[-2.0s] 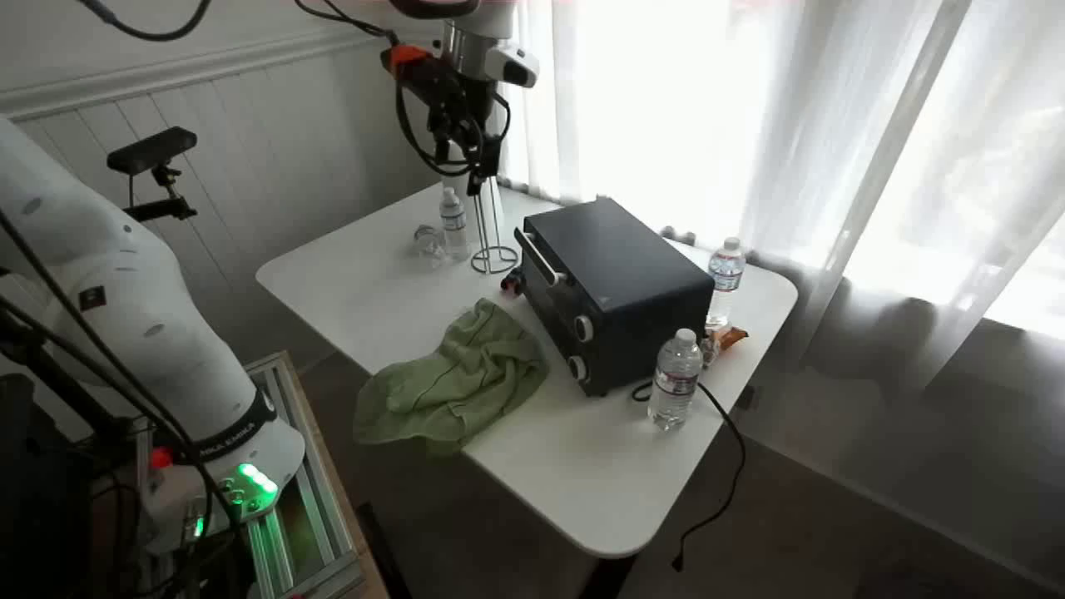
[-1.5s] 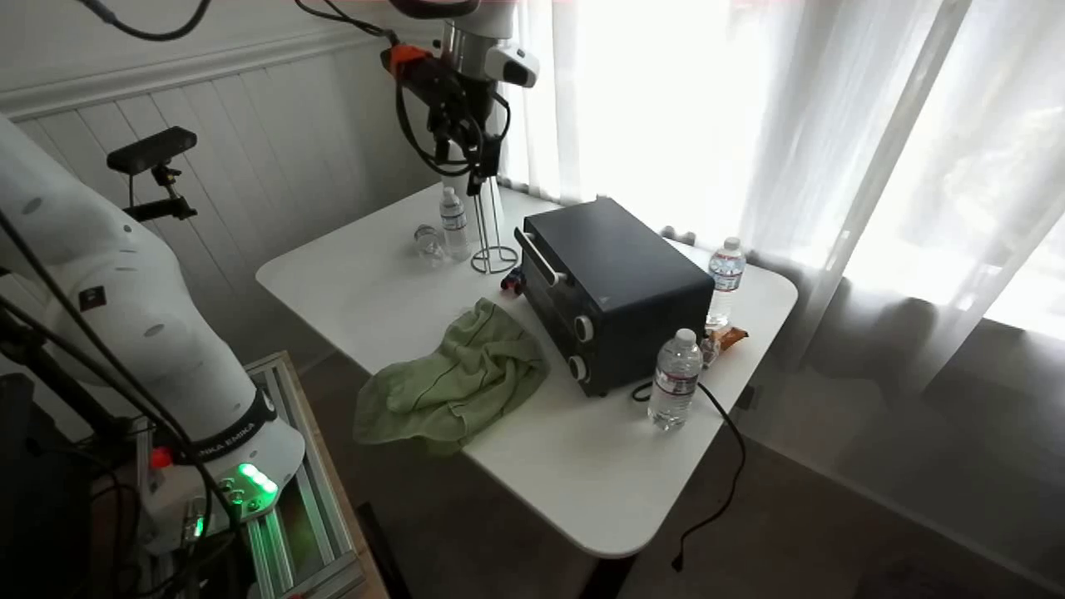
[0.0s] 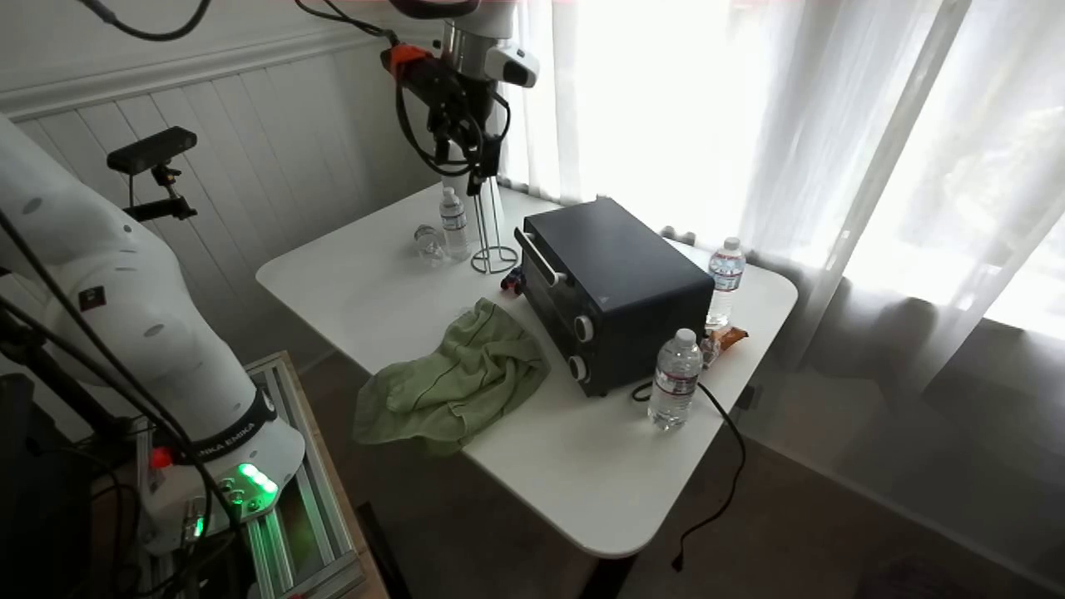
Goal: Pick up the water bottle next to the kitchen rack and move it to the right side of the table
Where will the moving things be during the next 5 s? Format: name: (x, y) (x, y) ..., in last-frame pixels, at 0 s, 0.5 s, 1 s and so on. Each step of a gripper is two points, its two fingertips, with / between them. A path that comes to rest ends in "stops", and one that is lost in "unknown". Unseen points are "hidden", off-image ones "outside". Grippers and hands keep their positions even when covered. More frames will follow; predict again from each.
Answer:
gripper: (473, 195)/(444, 168) (448, 158)/(420, 137) (405, 124)/(381, 109) (415, 130)/(395, 124) (418, 128)/(398, 122) (424, 148)/(402, 141) (437, 183)/(416, 175) (449, 192)/(430, 183) (455, 193)/(435, 183) (457, 192)/(439, 183) (455, 198)/(447, 194)

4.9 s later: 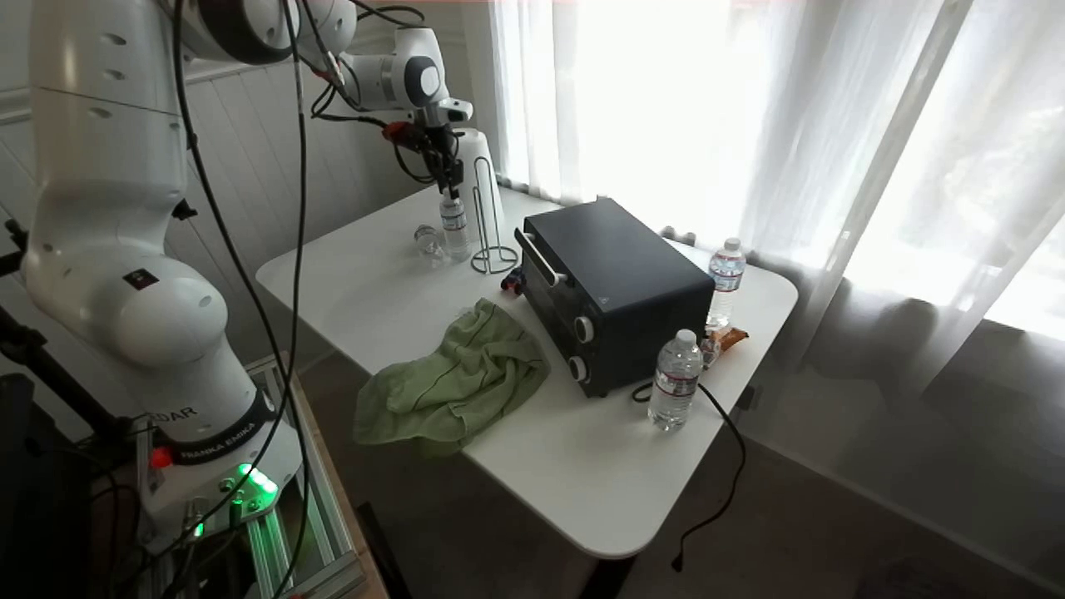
clear plastic water bottle: (454, 225) (454, 224) (444, 216) (420, 203) (398, 191) (384, 181) (380, 177) (372, 193) (350, 207) (342, 214) (339, 216)
gripper: (456, 197)/(445, 192) (452, 197)/(446, 193) (442, 186)/(435, 184) (415, 170)/(407, 169) (389, 157)/(379, 158) (376, 145)/(364, 147) (373, 145)/(362, 148) (369, 165)/(357, 168) (347, 180)/(336, 183) (331, 183)/(320, 187) (338, 179)/(322, 185)

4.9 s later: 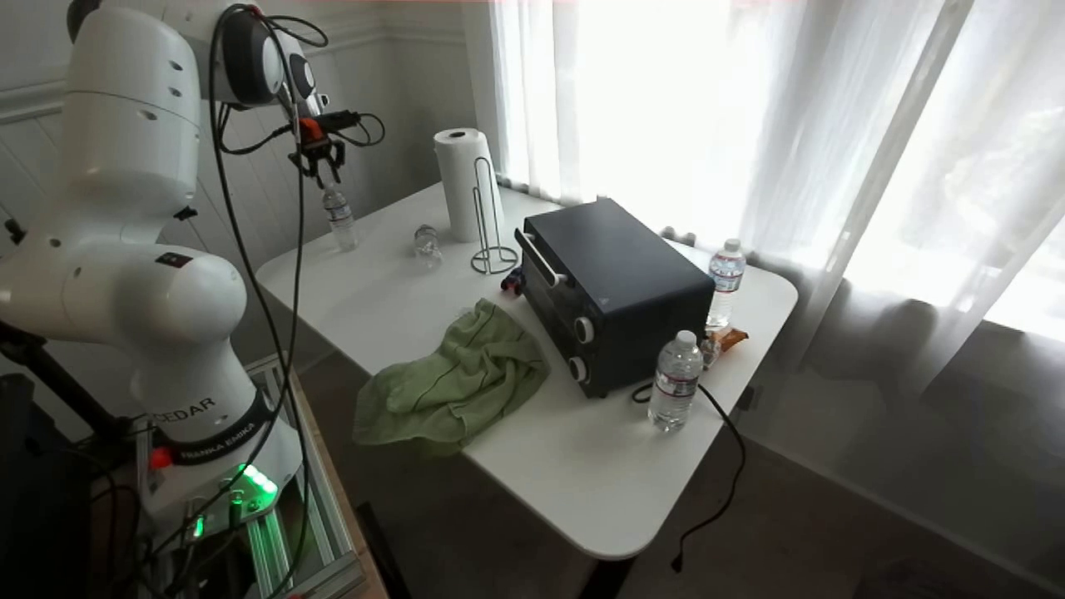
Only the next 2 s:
gripper: (337, 182)/(323, 187) (336, 153)/(305, 163) (349, 160)/(312, 160) (353, 197)/(318, 188) (352, 205)/(318, 194)

